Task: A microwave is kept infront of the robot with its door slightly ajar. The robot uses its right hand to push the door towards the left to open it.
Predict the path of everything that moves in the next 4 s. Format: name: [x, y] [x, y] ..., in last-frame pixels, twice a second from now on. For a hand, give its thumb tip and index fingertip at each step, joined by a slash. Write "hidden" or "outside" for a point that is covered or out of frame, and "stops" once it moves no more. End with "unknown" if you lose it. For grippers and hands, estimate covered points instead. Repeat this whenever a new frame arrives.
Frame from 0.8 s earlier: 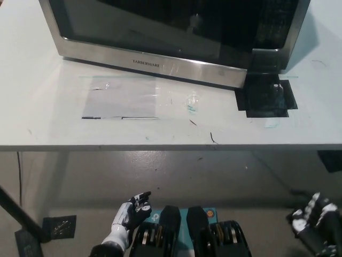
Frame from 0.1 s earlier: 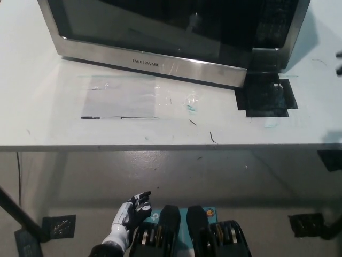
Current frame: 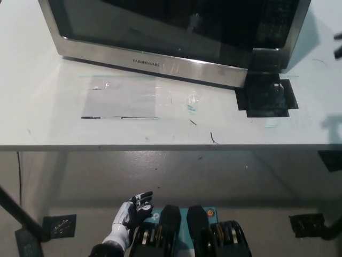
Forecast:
steel-framed glass microwave door: [153, 36] [153, 36] [153, 36] [149, 38] [141, 49] [119, 71] [63, 94] [27, 95] [25, 66]
left robot hand: [151, 206]/[152, 193] [152, 203]/[154, 190] [153, 200]/[155, 188] [153, 199]/[155, 187] [152, 199]/[156, 188] stops
right robot hand: [336, 55]/[334, 37] [308, 52]/[306, 33] [278, 45]/[278, 28] [253, 40]/[255, 27] [235, 67]/[238, 47] [212, 118]/[204, 97] [195, 147]/[179, 127] [231, 175]/[220, 155] [268, 227]/[263, 206]

